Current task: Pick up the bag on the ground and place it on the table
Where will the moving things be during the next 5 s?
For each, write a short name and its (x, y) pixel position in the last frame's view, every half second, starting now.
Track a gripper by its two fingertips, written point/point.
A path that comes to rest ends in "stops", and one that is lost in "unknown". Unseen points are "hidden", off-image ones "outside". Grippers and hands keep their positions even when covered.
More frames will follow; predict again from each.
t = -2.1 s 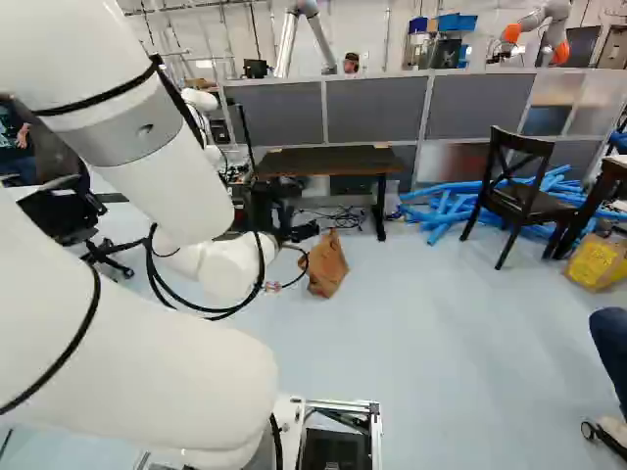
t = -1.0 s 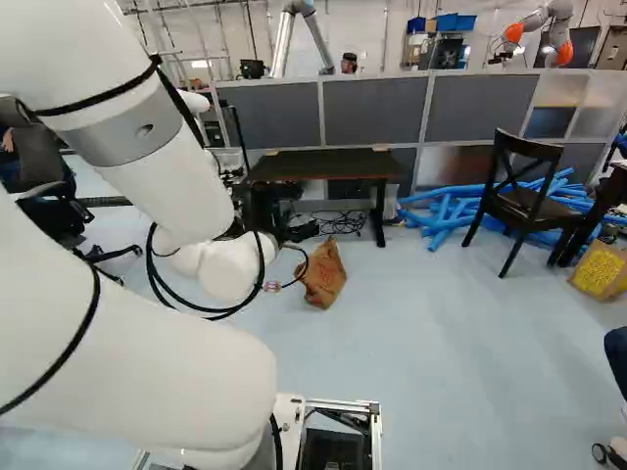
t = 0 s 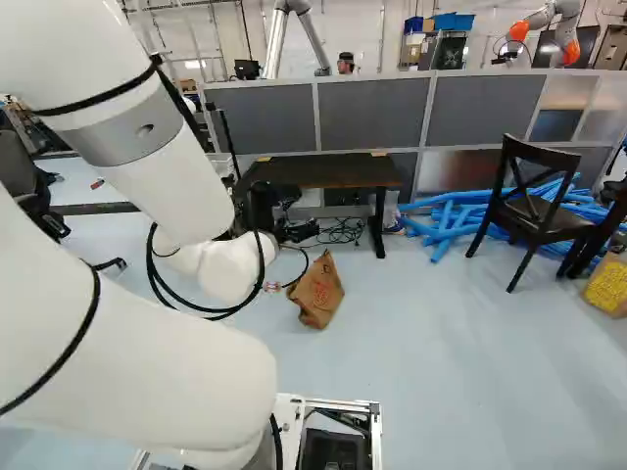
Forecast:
brown paper bag: (317, 291) (318, 303) (329, 315) (329, 326) (328, 335) stops
black robot gripper: (317, 228)/(278, 225) (317, 228)/(278, 225) (317, 228)/(278, 225) (317, 228)/(278, 225) (318, 226)/(279, 223) (319, 222)/(281, 219) (321, 220)/(285, 217) (324, 222)/(290, 218) (328, 230)/(295, 225) (330, 239)/(300, 234) (329, 248)/(302, 241)

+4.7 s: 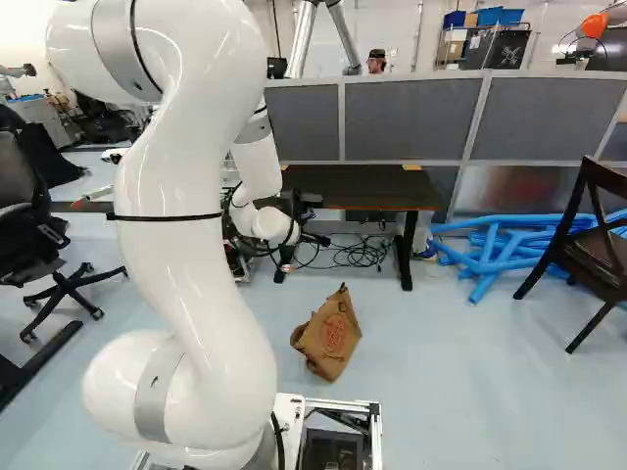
black robot gripper: (329, 243)/(301, 237) (329, 251)/(303, 244) (329, 259)/(305, 252) (328, 268)/(307, 260) (329, 277)/(309, 268) (331, 286)/(312, 277) (332, 293)/(314, 284) (334, 300)/(316, 291) (332, 310)/(316, 301) (332, 316)/(316, 307) (331, 322)/(317, 313)

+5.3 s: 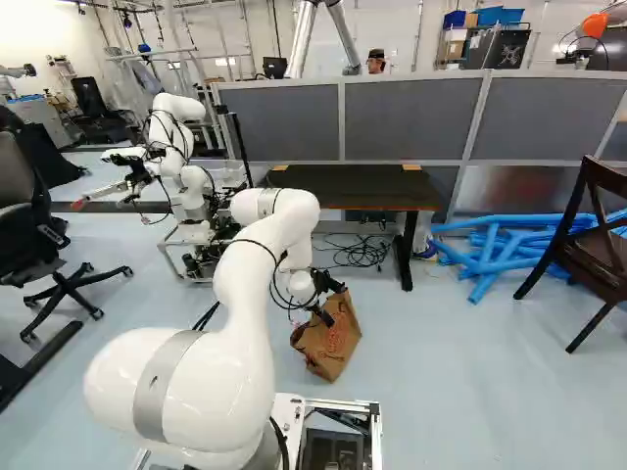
brown paper bag: (328, 335) (326, 335) (321, 332) (320, 329) (316, 324) (315, 320) (314, 315) (313, 309) (311, 304) (310, 299) (308, 296)
black robot gripper: (331, 325)/(317, 316) (327, 325)/(319, 319) (322, 322)/(320, 320) (321, 320)/(319, 318) (319, 316)/(317, 314) (318, 311)/(316, 309) (317, 306)/(315, 305) (316, 302)/(314, 300) (315, 296)/(313, 294) (314, 291)/(312, 289) (313, 287)/(311, 285)

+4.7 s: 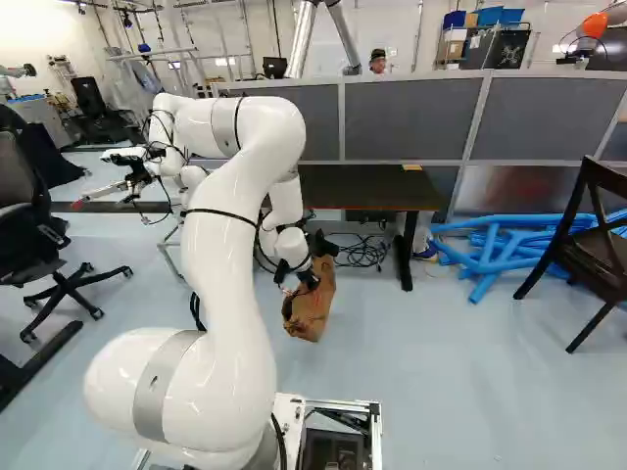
brown paper bag: (310, 298) (308, 295) (305, 290) (304, 282) (303, 276) (300, 271) (298, 266) (295, 261) (292, 256) (289, 249) (287, 242)
black robot gripper: (313, 289)/(312, 287) (312, 285)/(310, 283) (310, 280)/(308, 278) (308, 273)/(306, 271) (306, 268)/(304, 266) (304, 263)/(302, 261) (302, 257)/(299, 255) (299, 251)/(296, 249) (297, 244)/(294, 242) (294, 236)/(291, 234) (292, 228)/(289, 226)

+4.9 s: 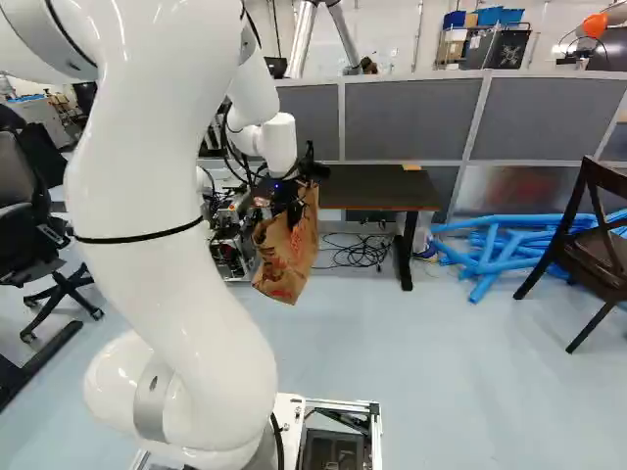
brown paper bag: (287, 244) (285, 236) (282, 228) (280, 219) (277, 209) (274, 200) (272, 191) stops
black robot gripper: (292, 230)/(289, 228) (290, 221)/(287, 219) (288, 212)/(285, 210) (286, 202)/(283, 200) (284, 191)/(281, 189) (281, 181)/(278, 179) (279, 171)/(276, 169) stops

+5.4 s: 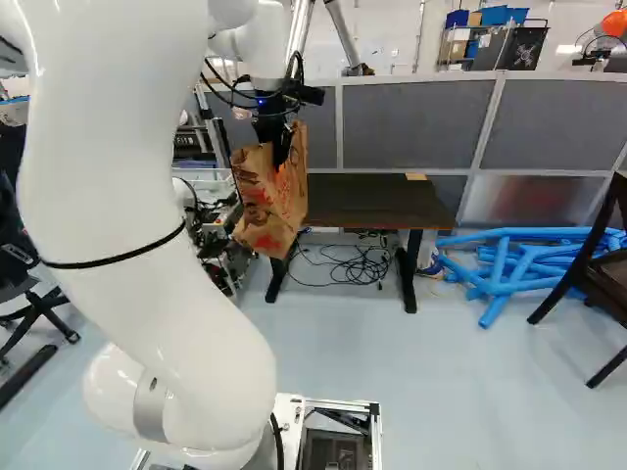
brown paper bag: (271, 190) (271, 190) (271, 190) (271, 190) (271, 190) (272, 190) (273, 190) (275, 189) (281, 192) (289, 195) (295, 196)
black robot gripper: (278, 170)/(275, 168) (278, 170)/(275, 168) (278, 170)/(275, 168) (278, 170)/(275, 168) (278, 170)/(275, 168) (278, 170)/(276, 168) (280, 170)/(277, 168) (282, 170)/(279, 168) (288, 174)/(285, 172) (295, 178)/(292, 176) (301, 181)/(298, 179)

